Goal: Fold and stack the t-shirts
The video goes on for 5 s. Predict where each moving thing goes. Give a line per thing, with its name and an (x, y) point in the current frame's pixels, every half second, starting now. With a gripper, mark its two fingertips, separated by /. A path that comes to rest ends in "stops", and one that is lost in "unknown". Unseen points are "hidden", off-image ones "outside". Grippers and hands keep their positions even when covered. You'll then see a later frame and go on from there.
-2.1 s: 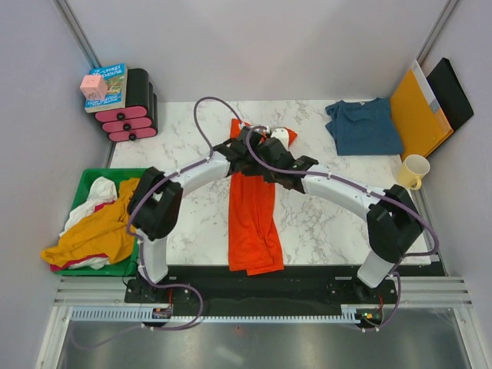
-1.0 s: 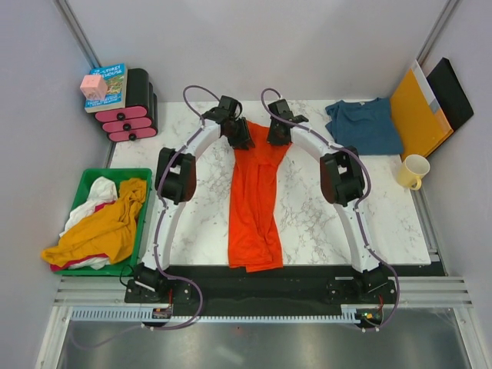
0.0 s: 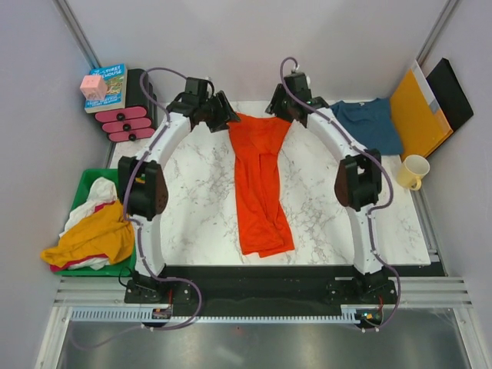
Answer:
robot's left gripper: (230, 128)/(241, 121) (230, 199)/(243, 197) (242, 226)/(255, 226) (235, 244)/(248, 242) (241, 251)/(245, 250) (241, 254)/(241, 254) (245, 254)/(245, 254) (241, 255)/(241, 255) (240, 255)/(240, 255) (240, 254)/(240, 254) (237, 246)/(237, 246)
robot's right gripper: (267, 111)/(277, 115) (276, 167)/(288, 168) (301, 188)/(313, 189) (303, 197)/(315, 198) (304, 202)/(316, 203) (299, 229)/(312, 229) (287, 246)/(300, 245) (287, 243)/(292, 243) (282, 250)/(287, 250) (289, 257)/(289, 257) (287, 246)/(287, 246)

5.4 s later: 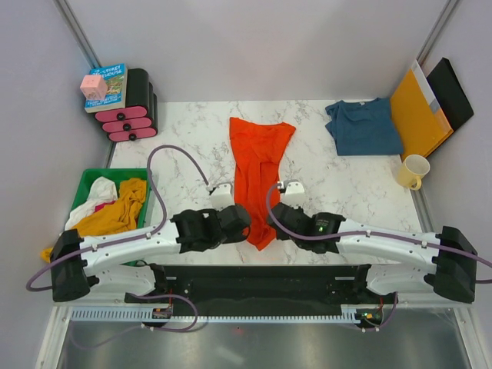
orange t-shirt: (259, 175) (259, 165) (258, 161) stops
robot's left gripper: (240, 229)/(240, 229) (233, 196)/(233, 196) (238, 167)/(238, 167) (234, 168)/(234, 168) (232, 153)/(244, 152) (235, 180)/(235, 180) (235, 184)/(235, 184) (230, 186)/(234, 185) (228, 202)/(233, 201) (230, 197)/(235, 196) (236, 197)/(241, 196)
robot's right gripper: (279, 224)/(279, 224) (281, 191)/(281, 191) (279, 168)/(279, 168) (278, 170)/(278, 170) (267, 156)/(283, 157) (267, 176)/(267, 176) (263, 164)/(263, 164) (262, 156)/(274, 157) (279, 199)/(293, 199) (277, 198)/(291, 198) (270, 195)/(284, 194)

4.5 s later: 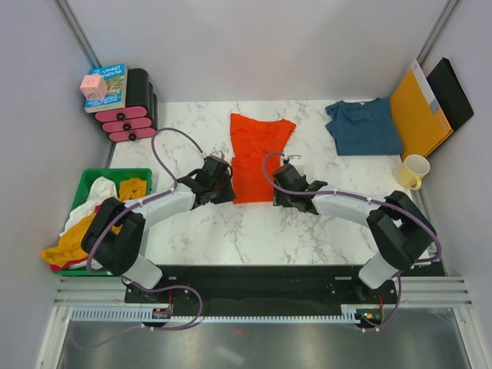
orange t-shirt: (258, 158) (258, 159) (259, 161) (263, 179) (268, 198) (269, 198) (269, 199) (270, 201) (272, 204) stops
robot's left gripper: (230, 198)/(235, 196) (235, 196)/(241, 195) (241, 199)/(241, 199) (241, 225)/(241, 225) (245, 240)/(245, 240) (243, 231)/(248, 230) (237, 247)/(250, 246) (252, 254)/(263, 252) (254, 259)/(265, 256) (262, 258)/(264, 257) (260, 255)/(260, 255)
robot's right gripper: (277, 199)/(291, 199) (270, 195)/(284, 194) (276, 196)/(277, 196) (278, 225)/(278, 225) (288, 231)/(288, 231) (289, 228)/(289, 228) (291, 231)/(291, 231) (297, 240)/(297, 240) (302, 246)/(302, 246) stops

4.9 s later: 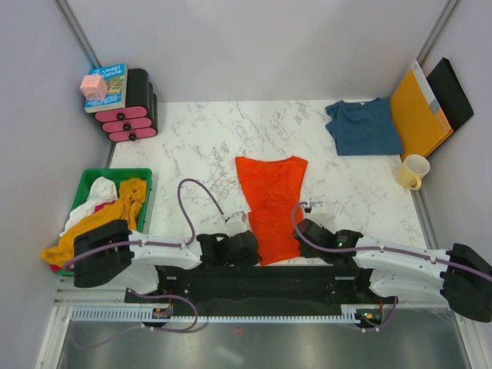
orange t-shirt: (273, 206) (270, 199) (270, 199) (272, 204) (273, 204) (273, 204) (273, 204) (272, 200) (271, 204) (269, 188) (271, 181)
robot's left gripper: (261, 258)/(261, 258) (260, 239)/(260, 239) (245, 235)/(245, 235) (258, 254)/(258, 254) (256, 259)/(268, 258) (263, 261)/(267, 260) (264, 260)/(264, 260) (263, 242)/(263, 242) (250, 248)/(250, 248) (244, 196)/(244, 196) (249, 169)/(249, 169)
robot's right gripper: (301, 247)/(301, 247) (289, 230)/(289, 230) (291, 231)/(291, 231) (300, 242)/(300, 242) (302, 244)/(302, 244) (302, 245)/(302, 245) (303, 244)/(303, 244) (298, 233)/(298, 233) (295, 237)/(295, 237) (290, 193)/(290, 193) (293, 171)/(293, 171)

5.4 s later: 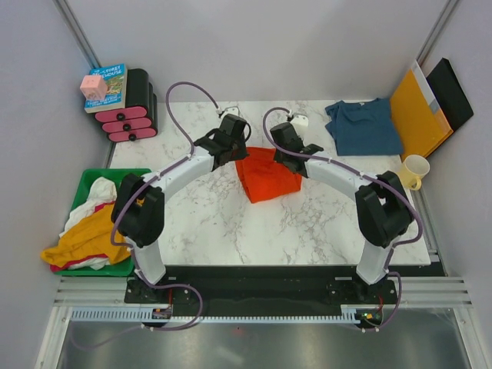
orange t-shirt: (268, 174) (269, 174) (270, 172) (265, 183) (259, 193) stops
robot's left gripper: (243, 152)/(243, 152) (241, 161)/(244, 160) (244, 157)/(250, 156) (252, 189)/(254, 189) (236, 201)/(243, 200) (242, 193)/(246, 192) (235, 200)/(241, 200) (201, 176)/(212, 175) (161, 177)/(182, 176) (159, 178)/(183, 176) (156, 176)/(181, 173)
robot's right gripper: (284, 154)/(284, 154) (279, 158)/(286, 159) (281, 153)/(283, 154) (279, 186)/(279, 186) (266, 197)/(272, 197) (264, 182)/(265, 182) (266, 172)/(271, 172) (299, 160)/(309, 160) (315, 177)/(343, 176) (320, 179)/(349, 178) (315, 183)/(343, 181)

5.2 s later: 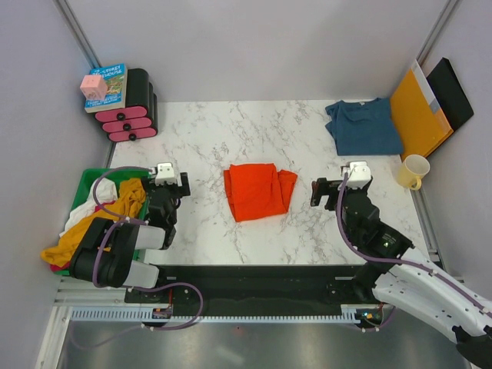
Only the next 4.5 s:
robot's left gripper: (156, 177)/(181, 174) (161, 175)/(186, 175) (183, 162)/(209, 165) (216, 164)/(241, 170) (226, 167)/(251, 173) (231, 188)/(257, 194) (205, 209)/(232, 203) (207, 215)/(232, 206) (231, 208)/(252, 205) (245, 195)/(254, 194)
robot's right gripper: (313, 182)/(341, 180) (335, 179)/(363, 181) (345, 179)/(369, 186) (341, 174)/(366, 178) (333, 174)/(357, 175) (332, 174)/(357, 175) (330, 175)/(354, 174) (317, 141)/(340, 135) (291, 201)/(309, 186) (303, 187)/(305, 186)

